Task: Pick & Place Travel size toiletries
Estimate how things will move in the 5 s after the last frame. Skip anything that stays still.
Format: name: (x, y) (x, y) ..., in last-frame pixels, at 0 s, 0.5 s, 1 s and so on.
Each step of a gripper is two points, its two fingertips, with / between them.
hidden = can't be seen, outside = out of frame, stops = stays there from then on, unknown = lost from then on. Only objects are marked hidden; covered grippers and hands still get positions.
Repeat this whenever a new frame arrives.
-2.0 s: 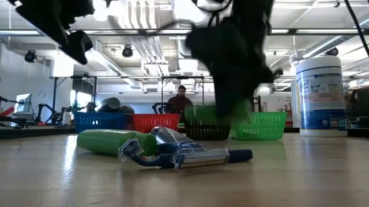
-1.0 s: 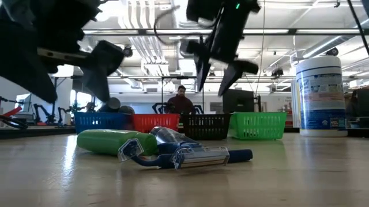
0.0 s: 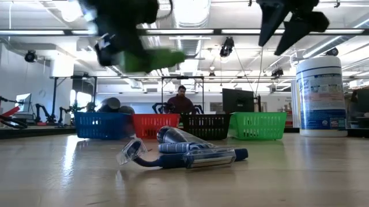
green travel bottle: (150, 60) (185, 89) (197, 113) (202, 126) (202, 126) (202, 126) hidden hidden hidden (202, 126) (202, 126)
blue razor with clear cap: (197, 154) (197, 154) (197, 154) (197, 154) (197, 154) (197, 154) (199, 154) (203, 153) (207, 153) (217, 86) (232, 67)
blue razor with clear cap: (180, 156) (180, 156) (180, 156) (180, 156) (180, 156) (180, 156) (185, 156) (191, 156) (198, 156) (196, 157) (194, 157)
dark blue squeeze tube: (186, 141) (186, 141) (186, 141) (186, 141) (186, 141) (186, 141) (185, 141) (185, 140) (185, 140) (191, 141) (195, 143)
robot's left gripper: (150, 71)/(153, 62) (187, 96)/(195, 89) (191, 106)/(208, 95) (160, 50)/(159, 29) (115, 42)/(104, 18) (86, 42)/(69, 14) (84, 44)/(64, 18) (84, 44)/(62, 19) (84, 45)/(61, 21) (85, 45)/(63, 21) (96, 37)/(77, 12)
robot's right gripper: (261, 48)/(275, 56) (255, 46)/(271, 56) (261, 41)/(278, 54) (296, 37)/(273, 64) (295, 113)/(263, 120) (245, 100)/(234, 110) (174, 106)/(205, 121) (159, 121)/(194, 129) (186, 156)/(208, 157) (191, 95)/(192, 96) (231, 62)/(232, 62)

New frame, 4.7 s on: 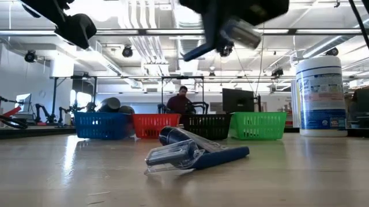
blue razor with clear cap: (223, 41) (238, 83) (254, 125) (254, 129) (255, 132) stops
blue razor with clear cap: (194, 157) (194, 157) (194, 157) (194, 157) (194, 157) (194, 157) (197, 158) (209, 140) (228, 94) (254, 70) (255, 101)
robot's left gripper: (87, 43)/(66, 19) (104, 27)/outside (138, 7)/outside (140, 15)/outside (114, 20)/outside (113, 19)/outside (114, 18)/outside (113, 18)/outside (112, 18)/outside (116, 19)/outside (117, 18)/outside
robot's right gripper: (213, 52)/(213, 52) (236, 79)/(237, 79) (248, 115)/(249, 115) (244, 115)/(253, 114) (249, 84)/(244, 89) (248, 101)/(207, 97) (224, 171)/(193, 158) (224, 177)/(221, 176) (227, 95)/(226, 95) (252, 75)/(252, 76) (253, 102)/(253, 102)

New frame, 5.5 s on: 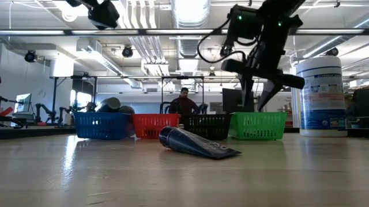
dark blue squeeze tube: (196, 144) (196, 144) (196, 144) (196, 144) (176, 121) (165, 88) (152, 116) (155, 131) stops
robot's left gripper: (116, 24)/(100, 5) (146, 36)/(120, 26) (194, 95)/(170, 90) (195, 148)/(172, 148) (167, 130)/(157, 129) (148, 81)/(157, 78) (146, 113)/(157, 109) (163, 85)/(177, 77) outside outside outside
robot's right gripper: (245, 108)/(257, 110) (258, 77)/(277, 81) (309, 77)/(328, 80) (309, 70)/(325, 75) (309, 71)/(325, 75) (297, 65)/(313, 70) (290, 62)/(309, 70) (283, 53)/(299, 65) (280, 1)/(284, 25) outside/(290, 8) outside

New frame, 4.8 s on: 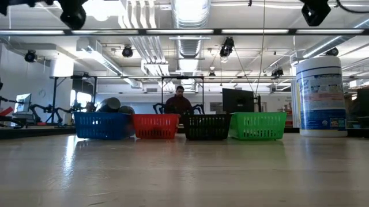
robot's left gripper: outside (77, 9)/outside (90, 24)/(79, 6) (95, 56)/(89, 41) stops
robot's right gripper: outside outside/(299, 8) outside/(299, 20) (312, 4)/(299, 24) (314, 2)/(298, 26) (287, 27)/(284, 45) (286, 27)/(284, 48) (310, 40)/(287, 46) (299, 44)/(283, 54) (297, 45)/(284, 55) (296, 46)/(285, 54)

